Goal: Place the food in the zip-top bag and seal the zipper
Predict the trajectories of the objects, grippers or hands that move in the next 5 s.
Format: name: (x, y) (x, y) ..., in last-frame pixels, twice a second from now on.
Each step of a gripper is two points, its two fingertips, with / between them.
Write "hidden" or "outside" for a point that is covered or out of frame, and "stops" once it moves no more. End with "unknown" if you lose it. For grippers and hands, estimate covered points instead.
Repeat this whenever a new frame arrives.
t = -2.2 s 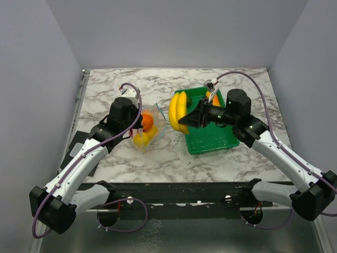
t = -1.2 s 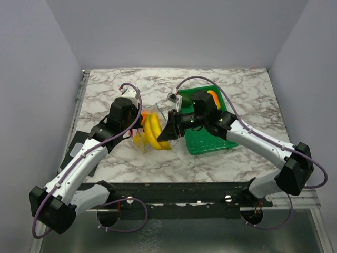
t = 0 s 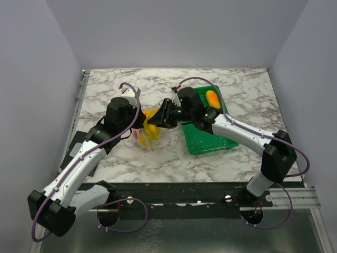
yellow banana bunch: (152, 124) (153, 125) (154, 125) (154, 128) (155, 132) (157, 134) stops
round yellow lemon: (145, 139) (148, 138) (152, 136) (151, 138) (148, 140) stops
robot's right gripper: (149, 123)/(153, 125) (149, 119)/(153, 121) (151, 116)/(154, 119) (148, 116)/(155, 120) (153, 113)/(162, 117) (167, 112)/(177, 114) (187, 104)/(198, 106) (188, 97)/(200, 99) (186, 92)/(199, 94) (181, 93)/(193, 95) (180, 100)/(190, 102)

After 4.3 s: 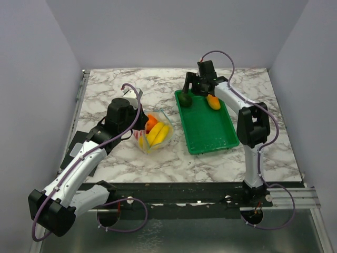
dark green avocado: (185, 100) (186, 102) (187, 105) (190, 101) (187, 98) (172, 112) (161, 124) (156, 126) (152, 127) (149, 128) (148, 127)
robot's right gripper: (182, 92)/(195, 94) (179, 96)/(190, 98) (182, 101)/(189, 103) (188, 96)/(196, 98) (184, 96)/(191, 97) (168, 112)/(175, 111) (157, 125)/(164, 123) (153, 125)/(161, 123) (147, 124)/(155, 124) (143, 125)/(152, 127) (145, 123)/(156, 125)

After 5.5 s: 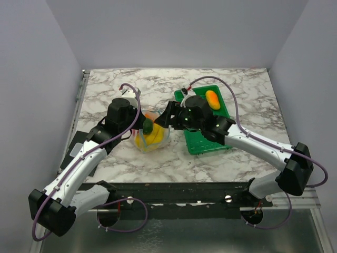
clear zip-top bag: (150, 131) (152, 130) (155, 129) (157, 128) (157, 130) (157, 131) (157, 119) (155, 118) (155, 123) (154, 126) (154, 128)
yellow banana bunch: (155, 135) (158, 133) (160, 131) (163, 130) (166, 132) (166, 134) (165, 124) (162, 124) (162, 129) (160, 131) (159, 132)
dark green avocado: (147, 126) (148, 126) (148, 125) (148, 126) (149, 131) (151, 133) (149, 124) (147, 123) (147, 129) (145, 130) (143, 131)
round orange: (148, 120) (149, 120) (149, 119) (150, 120) (152, 122) (154, 122) (153, 112) (150, 111) (150, 115) stops
round yellow lemon: (143, 141) (147, 141) (151, 141) (156, 141) (161, 142) (162, 143) (161, 133) (158, 134) (158, 138) (155, 140) (153, 141)
robot's left gripper: (146, 117)/(146, 117) (146, 117)/(146, 117) (146, 117)/(146, 117) (140, 116)/(140, 116) (137, 119)/(137, 119) (139, 122)/(139, 122) (139, 116)/(139, 116) (139, 111)/(139, 111) (140, 117)/(140, 117) stops
robot's right gripper: (156, 121)/(167, 122) (164, 130)/(173, 131) (166, 131)/(166, 131) (173, 116)/(173, 116) (177, 119)/(177, 119) (173, 118)/(173, 118) (173, 114)/(173, 114) (170, 112)/(170, 112) (167, 115)/(167, 114) (168, 105)/(180, 103) (190, 86)/(203, 86)

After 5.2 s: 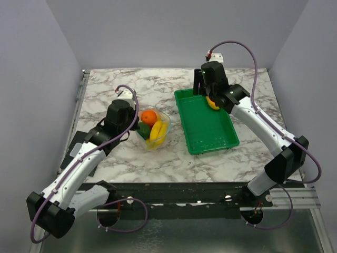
yellow-orange mango: (213, 100) (213, 100) (213, 100) (212, 100) (211, 100) (211, 99) (206, 92) (193, 96) (177, 107) (161, 123) (159, 121)
robot's right gripper: (195, 86)/(209, 86) (200, 92)/(213, 91) (201, 97)/(216, 96) (205, 100)/(218, 99) (208, 103)/(218, 101) (209, 102)/(217, 101) (203, 92)/(212, 93) (192, 93)/(200, 93) (173, 111)/(178, 110) (157, 131)/(162, 129) (155, 128)/(162, 128)

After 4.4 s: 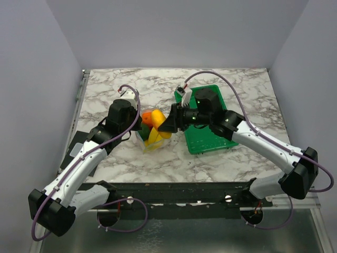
robot's right gripper: (159, 129)/(165, 126) (155, 130)/(161, 129) (154, 122)/(161, 123) (149, 115)/(161, 117) (153, 115)/(164, 115) (162, 132)/(169, 130) (161, 151)/(167, 149) (156, 152)/(166, 150) (150, 151)/(158, 149) (153, 151)/(155, 150) (158, 148)/(158, 148)

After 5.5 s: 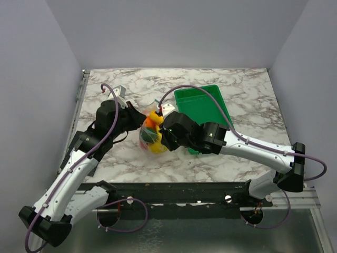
clear zip-top bag: (155, 129) (159, 139) (165, 157) (162, 164) (160, 172) (159, 174) (159, 176) (158, 176) (158, 176) (156, 174) (154, 171)
yellow banana bunch: (163, 135) (167, 143) (174, 152) (168, 157) (165, 165) (165, 167) (165, 168) (164, 169) (165, 168) (164, 165) (162, 162)
dark green avocado: (149, 135) (156, 149) (164, 163) (166, 172) (164, 180) (163, 182) (162, 183) (162, 183) (164, 183) (163, 179) (162, 176)
yellow-orange mango: (158, 119) (157, 128) (158, 142) (152, 155) (148, 164) (148, 164) (148, 165) (146, 166) (146, 170) (146, 170) (145, 166)
round orange: (151, 123) (152, 140) (156, 161) (155, 173) (153, 182) (152, 184) (151, 185) (150, 186) (153, 187) (153, 184) (152, 180)
round yellow lemon: (156, 146) (169, 155) (181, 164) (182, 167) (180, 173) (179, 176) (178, 177) (178, 175) (178, 172) (177, 168) (175, 164)
red apple: (147, 143) (161, 157) (174, 177) (178, 181) (177, 188) (176, 191) (175, 192) (175, 191) (178, 188) (178, 184) (176, 180)
robot's left gripper: (144, 116)/(145, 116) (136, 113)/(145, 113) (132, 115)/(142, 118) (147, 126)/(154, 136) (159, 137)/(161, 152) (162, 150)/(161, 167) (163, 149)/(162, 165) (164, 151)/(163, 168) (164, 156)/(162, 169) (161, 156)/(161, 167) (158, 153)/(160, 164)
robot's right gripper: (163, 141)/(163, 141) (170, 145)/(170, 145) (172, 145)/(172, 145) (172, 154)/(172, 154) (167, 163)/(167, 163) (166, 163)/(166, 163) (165, 166)/(165, 166) (164, 165)/(164, 165) (165, 162)/(165, 162) (165, 158)/(165, 158) (160, 155)/(160, 155)

